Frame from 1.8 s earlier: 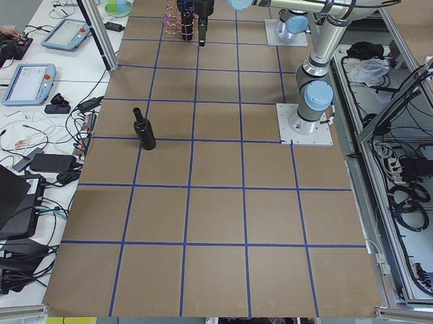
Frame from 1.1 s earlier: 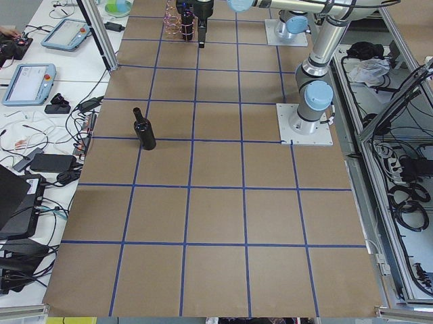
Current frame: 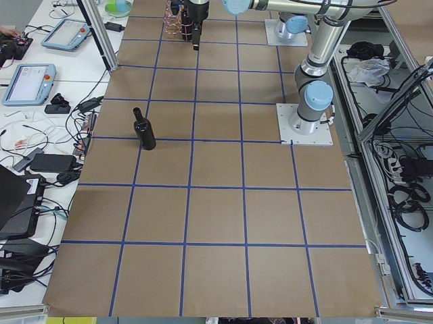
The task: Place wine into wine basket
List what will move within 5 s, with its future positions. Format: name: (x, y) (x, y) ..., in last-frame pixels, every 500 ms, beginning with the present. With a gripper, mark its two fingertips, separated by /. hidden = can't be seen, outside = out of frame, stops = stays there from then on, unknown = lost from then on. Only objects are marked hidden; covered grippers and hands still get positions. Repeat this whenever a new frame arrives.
dark wine bottle: (145, 132) (145, 132) (145, 132) (145, 132) (145, 132) (145, 132) (145, 131) (144, 128) (144, 125) (159, 100) (179, 76)
robot's left gripper: (197, 50)/(198, 36) (172, 68)/(176, 53) (148, 99)/(153, 83) (137, 117)/(142, 100) (133, 122)/(139, 105) (134, 122)/(139, 110) (136, 121)/(139, 112) (137, 120)/(139, 113) (137, 113)/(139, 107) (153, 80)/(155, 75) (177, 54)/(178, 49)

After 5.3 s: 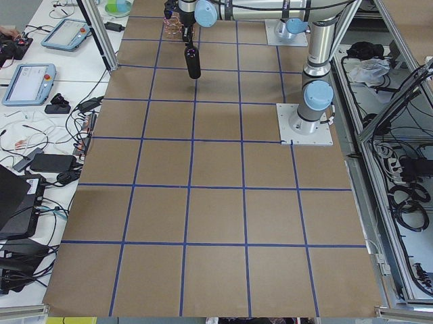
dark wine bottle: (192, 60) (197, 57) (201, 57) (203, 59) stops
robot's left gripper: (188, 46)/(189, 42) (194, 43)/(196, 39) (197, 44)/(199, 39) (199, 46)/(201, 42) (200, 46)/(202, 40) (198, 41)/(201, 28) (187, 57)/(188, 42) (186, 69)/(185, 54) (186, 71)/(185, 56) (188, 71)/(187, 57) (189, 73)/(188, 58)
robot's right gripper: outside outside outside outside outside outside outside outside (195, 11)/(197, 2) (200, 32)/(200, 21) (203, 42)/(203, 31)

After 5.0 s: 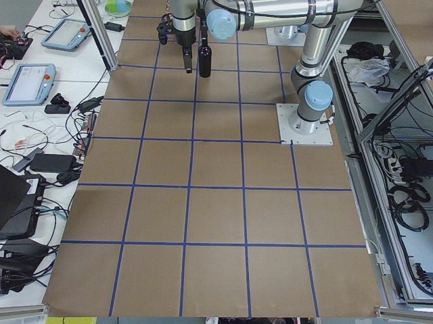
dark wine bottle: (204, 59) (204, 59) (204, 59) (204, 56) (202, 53) (201, 50) (200, 30) hidden hidden hidden hidden
robot's right gripper: (203, 42)/(203, 32) (206, 45)/(206, 37) (205, 44)/(205, 39) (204, 44)/(204, 39) (203, 43)/(203, 39) (202, 38)/(202, 34) (199, 12)/(199, 8) outside outside outside outside

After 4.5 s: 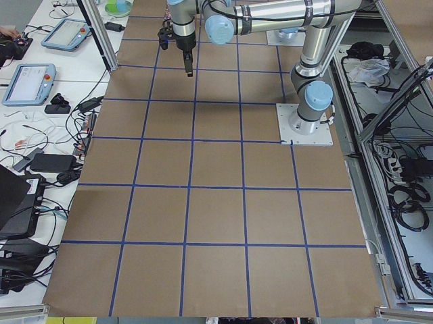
robot's left gripper: (191, 76)/(190, 62) (191, 77)/(190, 62) (191, 77)/(190, 62) (191, 77)/(190, 62) (190, 74)/(190, 60) (191, 72)/(190, 57) (191, 72)/(190, 57) (191, 71)/(191, 56) (192, 66)/(192, 51) (194, 57)/(195, 43) (195, 56)/(196, 42)

